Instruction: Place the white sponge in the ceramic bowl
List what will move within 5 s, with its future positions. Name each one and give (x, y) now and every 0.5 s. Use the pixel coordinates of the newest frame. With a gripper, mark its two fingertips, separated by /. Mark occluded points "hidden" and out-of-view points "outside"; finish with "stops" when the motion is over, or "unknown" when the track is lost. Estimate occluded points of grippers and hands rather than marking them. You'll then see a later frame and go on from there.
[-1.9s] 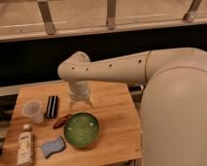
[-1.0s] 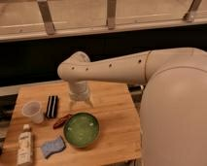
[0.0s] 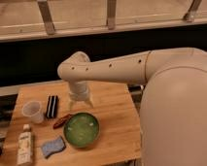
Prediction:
robot's right gripper: (73, 110)/(93, 108) (73, 110)/(93, 108) (73, 108)/(93, 106) (62, 111)/(81, 100) (56, 122)/(73, 105) (45, 125)/(59, 106) (31, 134)/(42, 113) (33, 132)/(41, 111) (39, 143)/(46, 122) (37, 147)/(45, 125) (40, 150)/(45, 129)

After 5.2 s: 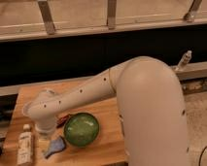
blue-grey sponge: (53, 147) (53, 147) (53, 147) (52, 147) (51, 148) (49, 148) (55, 140) (60, 132) (75, 139) (78, 135) (77, 130)
robot's right gripper: (44, 154)/(49, 132) (47, 159)/(51, 137) (46, 159)/(51, 138) (48, 161)/(53, 143) (51, 153)/(52, 150) (48, 148)/(48, 146) (44, 130)/(44, 128) (58, 129)/(58, 128) (77, 141)/(78, 140) (77, 134)/(78, 133) (76, 130)/(77, 125)

